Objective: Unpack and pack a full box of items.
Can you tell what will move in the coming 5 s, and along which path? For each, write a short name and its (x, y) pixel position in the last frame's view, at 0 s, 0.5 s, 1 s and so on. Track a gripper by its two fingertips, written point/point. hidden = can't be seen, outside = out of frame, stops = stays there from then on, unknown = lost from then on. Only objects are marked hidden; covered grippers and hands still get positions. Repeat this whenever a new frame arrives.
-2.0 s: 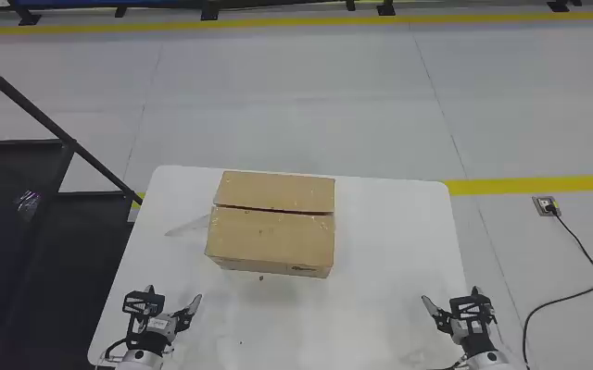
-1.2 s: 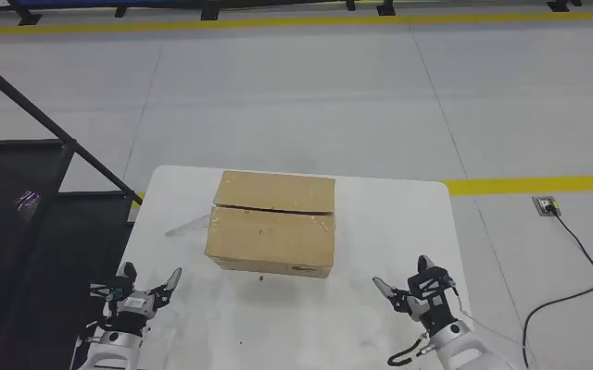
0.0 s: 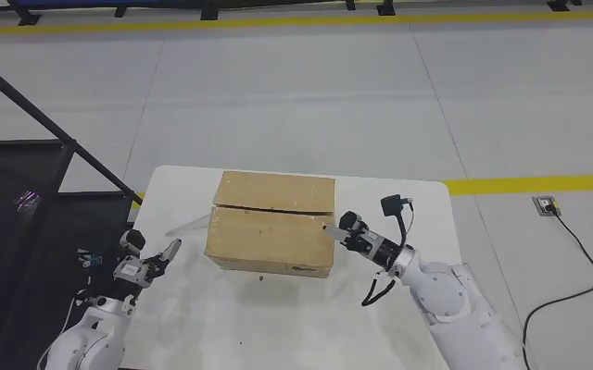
robot's left gripper: (132, 231)/(181, 241) (138, 232)/(184, 242) (141, 228)/(186, 236) (170, 240)/(211, 268) (175, 244)/(215, 272) (175, 244)/(216, 273) (177, 247)/(218, 277) (177, 248)/(218, 277) (179, 245)/(220, 274) (182, 248)/(223, 277) (174, 249)/(216, 276)
robot's right gripper: (325, 229)/(344, 219) (325, 231)/(331, 217) (336, 282)/(324, 247) (317, 330)/(319, 288) (313, 259)/(315, 252) (307, 216)/(310, 236) (308, 169)/(316, 188) (291, 146)/(321, 155) (288, 149)/(319, 158) (294, 138)/(325, 155) (289, 148)/(320, 166)

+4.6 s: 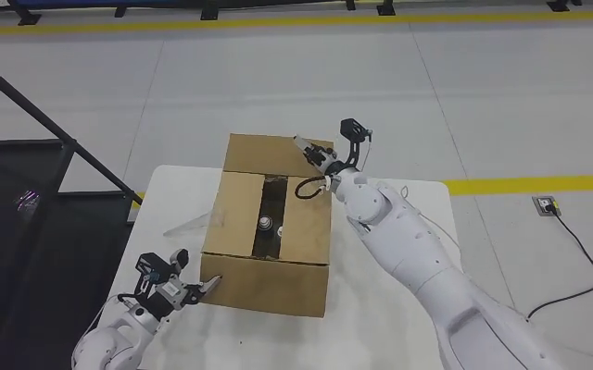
robot's left gripper: (181, 249)/(222, 278) (168, 246)/(211, 272) (145, 232)/(194, 240) (168, 231)/(215, 244) (165, 236)/(214, 249) (156, 240)/(206, 256) (176, 242)/(226, 269) (161, 224)/(215, 239) (111, 238)/(167, 240) (124, 245)/(174, 247) (95, 218)/(155, 225)
robot's right gripper: (294, 138)/(325, 156) (290, 146)/(320, 165) (281, 149)/(295, 164) (262, 180)/(280, 188) (247, 198)/(273, 209) (237, 200)/(262, 217) (227, 187)/(242, 206) (208, 192)/(219, 205) (227, 187)/(234, 191) (252, 185)/(252, 178) (264, 194)/(260, 175)

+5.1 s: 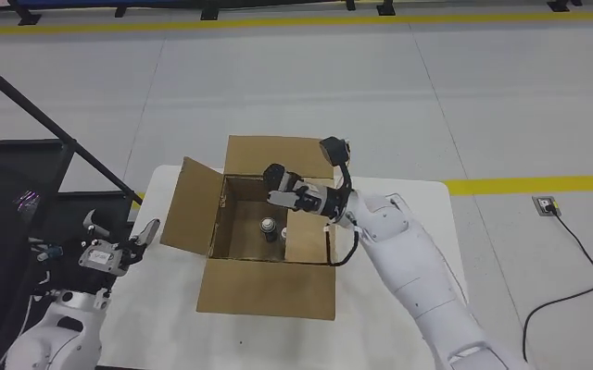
robot's left gripper: (99, 211)/(161, 222) (210, 205)/(251, 227) (237, 211)/(271, 226) (275, 238)/(298, 243) (292, 242)/(309, 241) (298, 230)/(311, 232) (330, 218)/(349, 223) (349, 227)/(377, 230) (351, 215)/(375, 219) (274, 175)/(280, 181) (173, 191)/(163, 195)
robot's right gripper: (271, 198)/(266, 173) (336, 221)/(332, 181) (350, 223)/(348, 185) (349, 228)/(345, 189) (356, 233)/(353, 193) (361, 231)/(357, 191) (416, 221)/(418, 184) (434, 225)/(442, 193) (414, 226)/(430, 189) (338, 210)/(374, 169) (269, 255)/(298, 208)

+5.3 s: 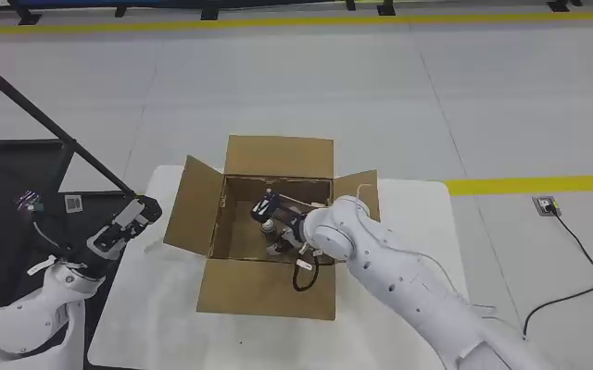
white bottle: (288, 240) (288, 240) (284, 228) (316, 185) (401, 197) (421, 221) (416, 228) (411, 230) stops
robot's left gripper: (154, 201)/(138, 203) (154, 200)/(138, 203) (154, 200)/(138, 203) (154, 200)/(138, 203) (154, 200)/(138, 203) (154, 200)/(138, 203) (154, 200)/(138, 203) (154, 200)/(138, 203) (155, 201)/(139, 203) (137, 206)/(119, 207) (137, 206)/(119, 207)
robot's right gripper: (265, 255)/(296, 213) (271, 253)/(301, 219) (277, 231)/(284, 224) (310, 180)/(320, 173) (406, 182)/(418, 180) (422, 216)/(432, 216) (404, 226)/(442, 225) (399, 225)/(447, 223) (386, 197)/(437, 192) (276, 213)/(318, 173) (247, 244)/(280, 203)

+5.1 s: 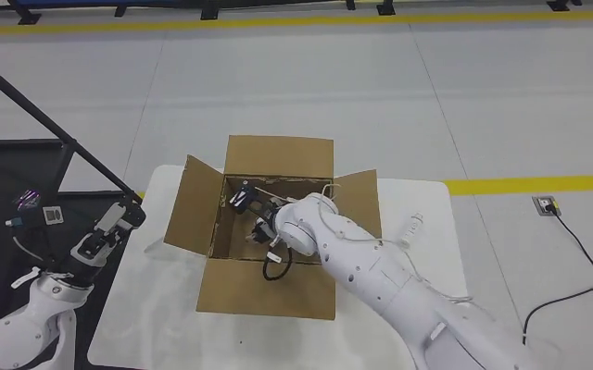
dark bottle with white cap: (263, 228) (262, 228) (253, 218) (241, 205) (271, 200) (398, 205) (431, 250) (427, 262) (422, 273) stops
robot's right gripper: (246, 243)/(279, 203) (249, 238)/(276, 210) (248, 223)/(259, 213) (233, 208)/(245, 197) (260, 196)/(274, 185) (388, 193)/(407, 190) (423, 242)/(440, 243) (420, 268)/(436, 269) (410, 273)/(440, 274) (412, 245)/(470, 249) (350, 210)/(398, 199)

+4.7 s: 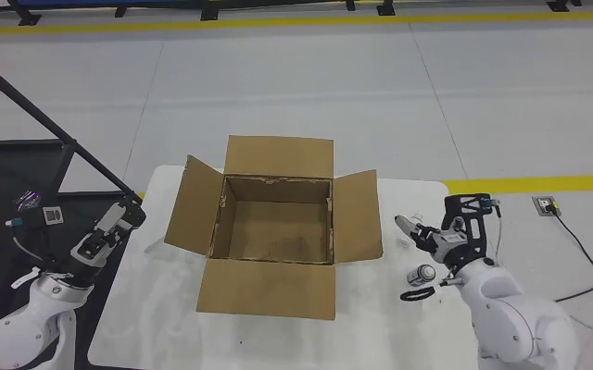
dark bottle with white cap: (421, 276) (421, 276) (421, 276) (421, 276) (421, 276) (421, 276) (421, 276) (421, 276) (413, 268) (375, 229) (338, 190)
robot's right gripper: (393, 219)/(450, 215) (340, 213)/(384, 202) (328, 226)/(370, 211) (354, 202)/(404, 195) (382, 192)/(437, 193) (396, 196)/(451, 201) (407, 253)/(461, 244) (405, 269)/(458, 263) (414, 271)/(440, 268) (420, 224)/(434, 224) (357, 160)/(371, 158)

